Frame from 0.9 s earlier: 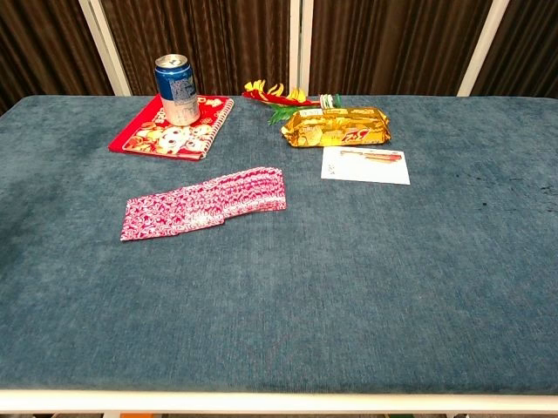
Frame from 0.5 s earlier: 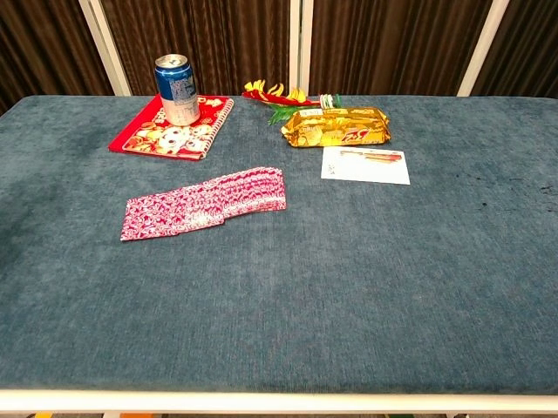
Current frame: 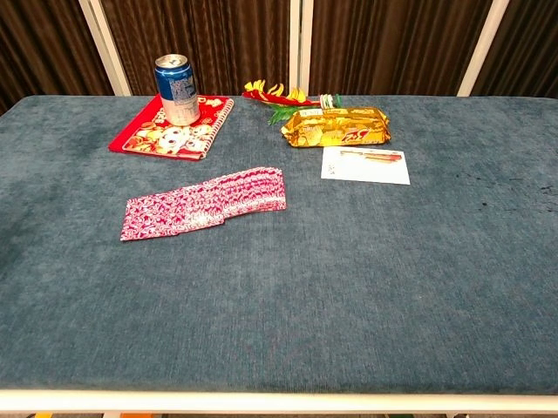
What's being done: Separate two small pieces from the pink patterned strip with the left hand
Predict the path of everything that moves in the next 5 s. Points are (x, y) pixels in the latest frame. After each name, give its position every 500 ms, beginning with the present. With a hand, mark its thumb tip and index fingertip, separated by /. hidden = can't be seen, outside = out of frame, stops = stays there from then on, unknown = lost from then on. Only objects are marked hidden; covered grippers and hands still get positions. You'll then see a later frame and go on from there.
pink patterned card: (145, 217) (145, 217) (145, 217) (145, 217) (145, 218) (118, 206) (81, 186) stops
left robot hand: outside (0, 179)/(29, 136) (63, 245)/(117, 201) (100, 244)/(148, 209) (105, 251)/(152, 218) (82, 242)/(126, 207) (48, 213)/(88, 185) (58, 193)/(100, 162) (108, 231)/(154, 200) (124, 231)/(169, 201) (109, 241)/(155, 210)

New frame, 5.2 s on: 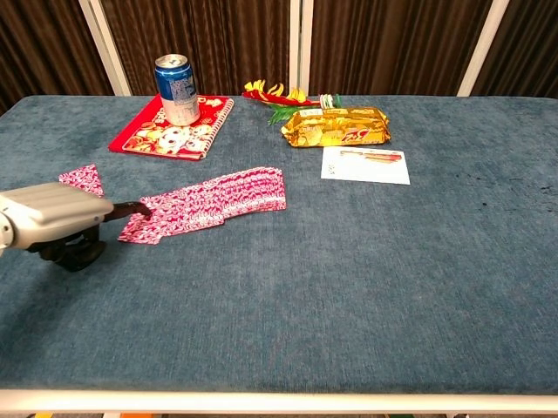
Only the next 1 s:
pink patterned card: (146, 221) (107, 227) (77, 233)
left robot hand: (104, 245)/(150, 214) (63, 252)/(111, 219) (11, 259)/(62, 223)

